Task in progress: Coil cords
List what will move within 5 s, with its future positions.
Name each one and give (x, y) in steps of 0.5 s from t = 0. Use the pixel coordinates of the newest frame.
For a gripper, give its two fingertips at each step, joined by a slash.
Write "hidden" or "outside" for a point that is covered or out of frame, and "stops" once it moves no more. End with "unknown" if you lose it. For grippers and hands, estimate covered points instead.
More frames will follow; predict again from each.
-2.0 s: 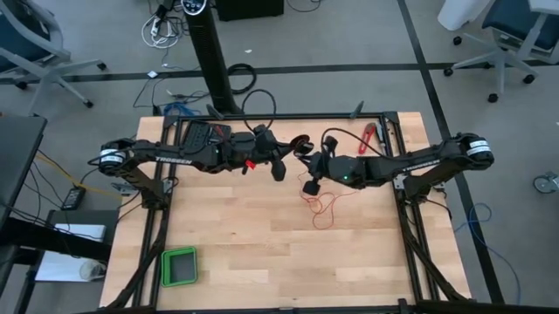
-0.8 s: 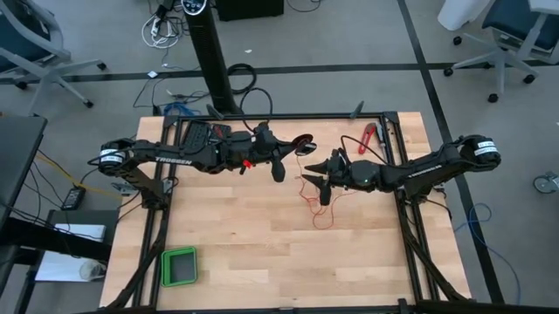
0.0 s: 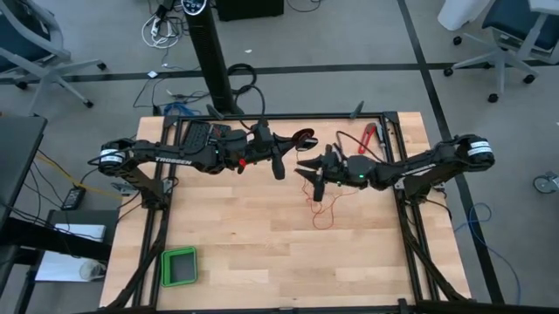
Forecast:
wire spool: (305, 140) (305, 142) (302, 147) (296, 150) (292, 150) (291, 149) (291, 149) (291, 150) (290, 151) (286, 151) (283, 150)
thin red wire: (320, 199) (321, 200) (324, 194) (325, 190) (323, 189) (323, 189) (322, 189) stops
robot's left gripper: (299, 140)/(299, 141) (299, 142)/(299, 142) (296, 149)/(296, 149) (290, 150)/(290, 150) (285, 149)/(285, 149) (284, 147)/(284, 147) (284, 150)/(285, 150) (286, 149)/(286, 149) (285, 150)/(285, 150) (277, 152)/(278, 153) (276, 149)/(276, 149)
robot's right gripper: (296, 169)/(298, 163) (294, 170)/(294, 169) (320, 157)/(320, 157) (317, 145)/(317, 145) (300, 153)/(302, 148) (310, 164)/(312, 159) (321, 162)/(323, 157) (316, 164)/(318, 159) (322, 158)/(322, 158) (323, 136)/(323, 136) (298, 151)/(298, 151)

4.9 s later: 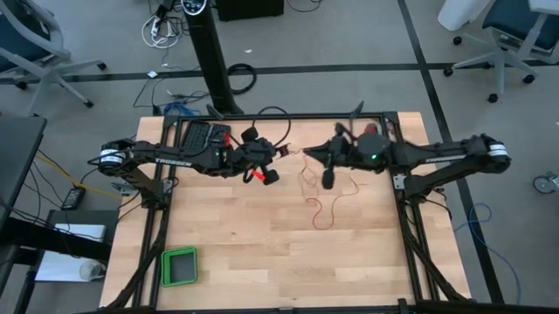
wire spool: (283, 151) (286, 147) (292, 144) (293, 147) (288, 148) (288, 142) (291, 139) stops
robot's left gripper: (277, 150)/(277, 150) (280, 150)/(280, 150) (288, 145)/(289, 145) (290, 151)/(290, 151) (283, 146)/(283, 146) (282, 141)/(282, 141) (288, 137)/(288, 138) stops
robot's right gripper: (304, 150)/(304, 150) (283, 156)/(283, 156) (286, 168)/(286, 168) (312, 155)/(312, 155) (306, 142)/(306, 142) (290, 149)/(290, 148) (287, 154)/(289, 148) (289, 163)/(291, 156) (294, 167)/(295, 161) (297, 165)/(297, 165) (292, 162)/(292, 162)

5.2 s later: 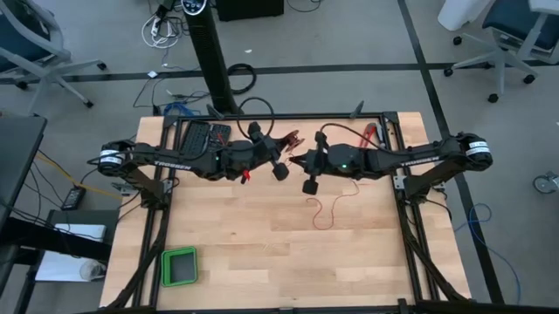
robot's right gripper: (291, 159)/(291, 159) (295, 146)/(295, 146) (294, 160)/(294, 158) (298, 167)/(300, 162) (296, 168)/(297, 164) (292, 163)/(293, 163) (312, 148)/(312, 148) (316, 140)/(316, 140) (292, 148)/(292, 148) (288, 152)/(288, 152) (299, 160)/(302, 154)

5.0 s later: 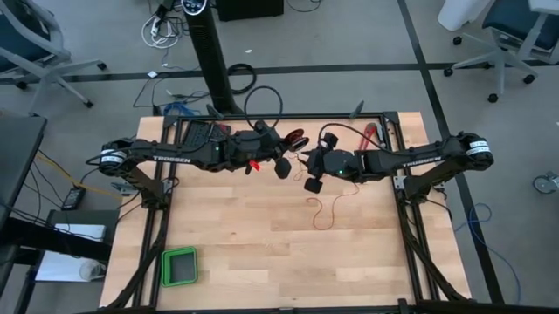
wire spool: (296, 140) (296, 140) (297, 139) (297, 139) (298, 142) (289, 149) (281, 157) (275, 149) (270, 131) (271, 129) (274, 124)
thin red wire: (320, 184) (320, 185) (320, 185) (320, 186) (323, 184) (324, 181) (325, 178) (321, 179) (313, 181) (311, 183) (306, 187)
robot's left gripper: (295, 142)/(296, 142) (296, 142)/(296, 142) (296, 142)/(296, 143) (297, 139)/(297, 139) (297, 143)/(297, 143) (276, 158)/(276, 158) (271, 160)/(271, 160) (271, 149)/(271, 149) (266, 130)/(266, 130) (262, 125)/(262, 125) (269, 124)/(269, 124)
robot's right gripper: (299, 160)/(302, 154) (297, 169)/(299, 163) (300, 163)/(302, 158) (297, 170)/(299, 165) (309, 162)/(309, 162) (345, 144)/(345, 144) (352, 132)/(352, 132) (329, 146)/(329, 146) (313, 157)/(313, 157) (308, 161)/(308, 161) (293, 192)/(292, 186)

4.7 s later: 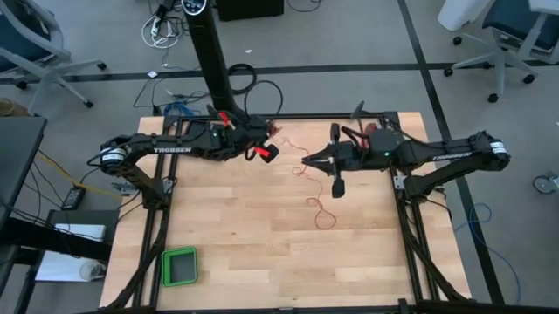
wire spool: (272, 129) (275, 120) (293, 130) (291, 147) (289, 164) (290, 167) (291, 165) (302, 160) (314, 144) (307, 145) (306, 145)
thin red wire: (311, 183) (303, 189) (295, 190) (294, 194) (292, 198) (292, 199) (292, 199) (293, 197) (295, 191) stops
robot's left gripper: (268, 129)/(268, 129) (274, 118)/(274, 119) (295, 128)/(295, 128) (296, 159)/(296, 159) (295, 167)/(295, 167) (296, 166)/(296, 167) (295, 159)/(295, 163) (286, 153)/(288, 163) (287, 159)/(289, 169) (285, 160)/(287, 169) (286, 163)/(286, 164)
robot's right gripper: (303, 162)/(303, 160) (293, 202)/(292, 197) (320, 174)/(321, 169) (312, 167)/(313, 162) (303, 165)/(303, 160) (295, 165)/(295, 161) (297, 161)/(297, 161) (309, 155)/(309, 155) (323, 142)/(323, 142) (315, 143)/(315, 143) (314, 142)/(314, 142)

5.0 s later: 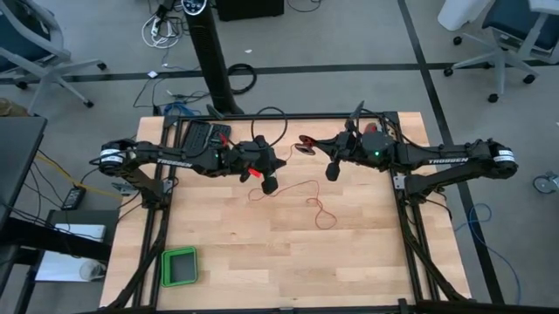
wire spool: (306, 145) (299, 144) (293, 143) (294, 146) (300, 153) (305, 158) (306, 157) (307, 157) (304, 151) stops
thin red wire: (293, 191) (297, 190) (300, 190) (301, 190) (301, 190) (300, 191) (300, 191) (300, 191) (302, 191) stops
robot's left gripper: (286, 163)/(286, 164) (289, 158)/(289, 158) (297, 162)/(297, 162) (293, 157)/(293, 157) (288, 150)/(288, 150) (288, 162)/(289, 169) (279, 168)/(282, 178) (276, 173)/(276, 174) (286, 173)/(286, 173) (292, 180)/(292, 180) (296, 181)/(296, 181)
robot's right gripper: (314, 142)/(314, 142) (305, 142)/(305, 142) (298, 137)/(298, 137) (301, 148)/(301, 148) (307, 159)/(307, 159) (313, 155)/(313, 155) (315, 154)/(315, 154) (315, 155)/(315, 155) (310, 151)/(310, 151) (305, 142)/(305, 142) (302, 138)/(302, 138)

